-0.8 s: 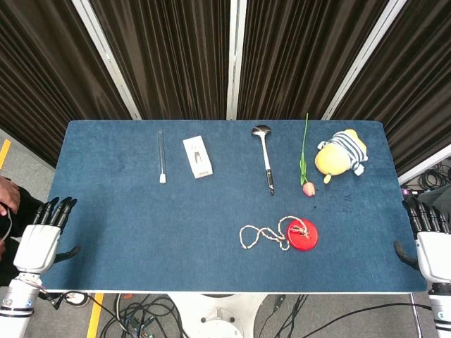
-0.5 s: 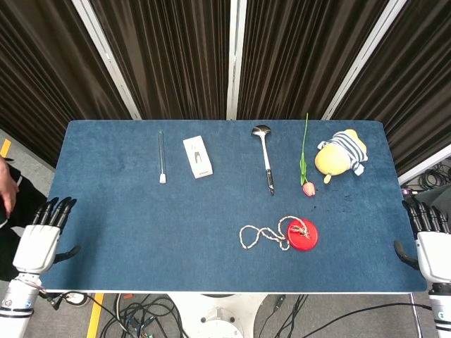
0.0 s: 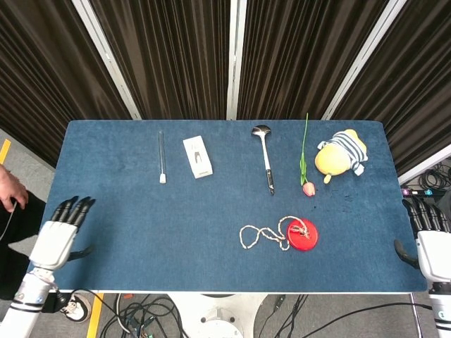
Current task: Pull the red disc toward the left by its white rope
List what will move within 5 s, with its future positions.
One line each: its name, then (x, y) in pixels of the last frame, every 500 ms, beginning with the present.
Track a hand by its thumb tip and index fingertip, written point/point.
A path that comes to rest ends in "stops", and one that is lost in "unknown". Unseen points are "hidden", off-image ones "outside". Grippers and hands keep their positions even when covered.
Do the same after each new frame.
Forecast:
red disc: (302, 234) (302, 234) (302, 234) (302, 234) (302, 234) (302, 234) (302, 234) (302, 234) (302, 234) (246, 225) (186, 217)
white rope: (274, 233) (274, 233) (274, 233) (274, 233) (274, 233) (275, 234) (273, 236) (271, 237) (265, 234) (206, 220) (142, 206)
left robot hand: (93, 247)/(95, 199) (163, 245)/(183, 203) (214, 254)/(240, 215) (232, 258)/(259, 221) (242, 258)/(270, 222) (245, 263)/(272, 227) (244, 267)/(269, 235) (242, 270)/(264, 242) (229, 258)/(236, 249) (165, 235)/(171, 227) (102, 215)/(106, 207)
right robot hand: (396, 240)/(403, 199) (402, 238)/(412, 197) (411, 239)/(425, 199) (418, 240)/(433, 199) (424, 241)/(443, 201) (424, 241)/(443, 201) (421, 240)/(439, 199) (419, 239)/(435, 198) (419, 239)/(435, 198) (415, 238)/(431, 197) (410, 237)/(426, 197)
human hand: (11, 211)/(23, 208) (4, 211)/(10, 215) (17, 194)/(31, 190) (15, 196)/(25, 194) (6, 235)/(14, 236) (6, 207)/(14, 211) (17, 190)/(27, 191) (11, 213)/(20, 210) (2, 229)/(8, 235) (14, 191)/(21, 193) (16, 184)/(25, 183)

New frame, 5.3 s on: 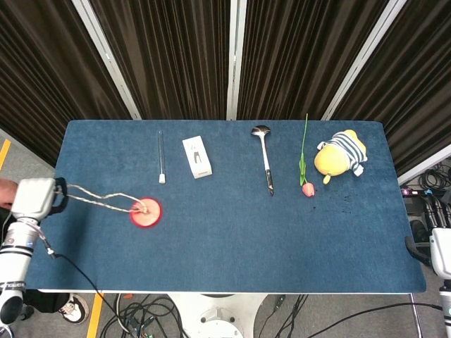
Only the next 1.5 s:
red disc: (146, 212) (128, 210) stops
white rope: (101, 199) (97, 203) (118, 207) (123, 202)
left robot hand: (64, 206)/(66, 196) (72, 203)/(75, 194) (124, 225)/(133, 193) (111, 227)/(121, 178)
human hand: (10, 208)/(18, 205) (13, 197)/(21, 196) (25, 170)/(34, 170) (15, 210)/(25, 212)

